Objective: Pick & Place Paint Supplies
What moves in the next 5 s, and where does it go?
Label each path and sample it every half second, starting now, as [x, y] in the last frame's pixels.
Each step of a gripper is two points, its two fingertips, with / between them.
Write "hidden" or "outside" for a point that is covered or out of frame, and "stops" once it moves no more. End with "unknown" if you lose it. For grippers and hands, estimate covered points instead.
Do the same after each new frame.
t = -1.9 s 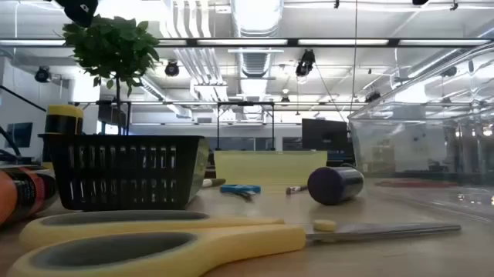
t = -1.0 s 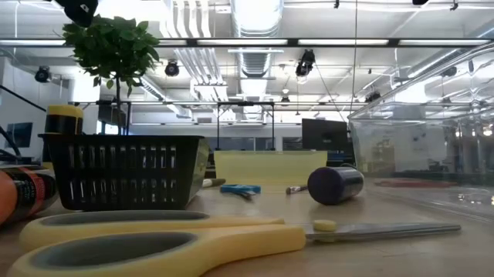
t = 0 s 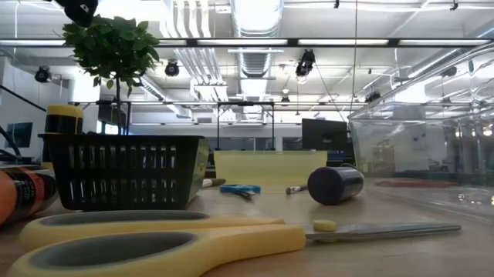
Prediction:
robot's left gripper: outside [110, 1]/outside outside [139, 2]/outside outside outside outside outside outside outside outside
robot's right gripper: outside outside outside outside outside outside [424, 47]/[407, 58] [419, 88]/[403, 92] [423, 103]/[416, 106] [418, 127]/[430, 132] [411, 155]/[418, 155]

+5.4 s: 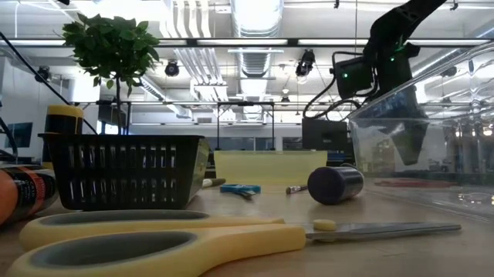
red-handled scissors: [415, 183] [415, 183] [420, 184] [408, 183] [397, 181] [384, 172] [344, 135] [308, 138] hidden hidden hidden
robot's right gripper: [409, 167]/[414, 165] [416, 182]/[421, 180] [415, 190]/[419, 188] [416, 190]/[420, 189] [420, 190]/[420, 190] [413, 179]/[413, 179] [377, 148]/[377, 148] [313, 135]/[313, 135] [310, 147]/[310, 147] [308, 131]/[308, 131] [306, 96]/[306, 96]

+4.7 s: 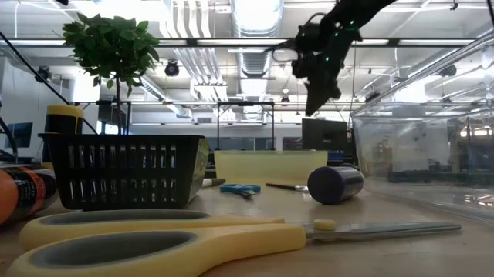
robot's right gripper: [306, 115]/[306, 116] [304, 79]/[304, 79] [287, 67]/[287, 67] [264, 89]/[264, 91] [272, 86]/[269, 94] [271, 100]/[260, 103] [272, 154]/[257, 152] [270, 181]/[252, 178] [263, 179]/[245, 176] [266, 182]/[249, 179] [266, 184]/[249, 180]

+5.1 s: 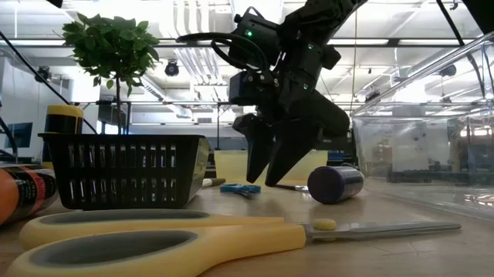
blue-handled scissors: [241, 190] [241, 190] [242, 191] [242, 190] [245, 188] [259, 173] [261, 160] [293, 182] stops
robot's right gripper: [269, 186]/[251, 183] [272, 191]/[254, 187] [274, 207]/[255, 203] [264, 199]/[251, 197] [269, 200]/[268, 199] [272, 171]/[272, 171] [267, 131]/[267, 131] [270, 122]/[270, 122] [288, 141]/[287, 141] [289, 149]/[284, 149] [286, 176]/[281, 173]

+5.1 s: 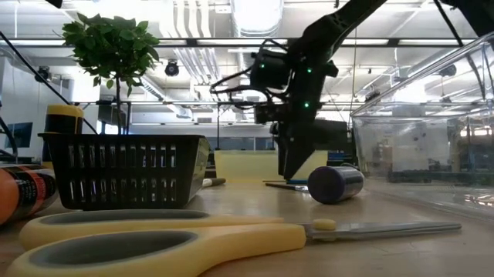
thin black paintbrush: [291, 187] [291, 187] [291, 187] [291, 187] [291, 187] [291, 187] [290, 187] [276, 187] stops
robot's right gripper: [285, 179]/[280, 175] [285, 183]/[281, 178] [295, 186]/[291, 184] [300, 187]/[295, 185] [299, 187]/[296, 186] [299, 187]/[299, 187] [299, 179]/[298, 179] [270, 114]/[270, 114] [278, 121]/[278, 121] [295, 139]/[291, 139] [317, 164]/[313, 162]

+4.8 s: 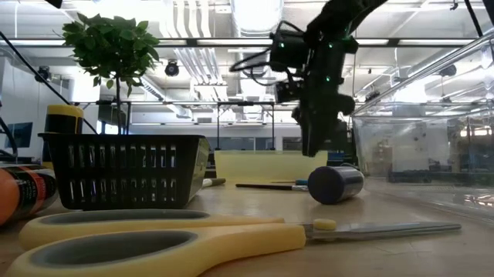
blue-handled scissors: [300, 182] [300, 182] [300, 182] [300, 182] [298, 180] [292, 176] [281, 151] [270, 133] [272, 173] [272, 177] [272, 179]
robot's right gripper: [311, 158]/[306, 157] [327, 172]/[322, 170] [330, 180]/[325, 179] [326, 181]/[321, 181] [328, 201]/[328, 201] [322, 184]/[322, 184] [281, 141]/[281, 141] [284, 129]/[284, 129] [285, 128]/[285, 128] [347, 66]/[340, 79] [395, 79]/[382, 101]

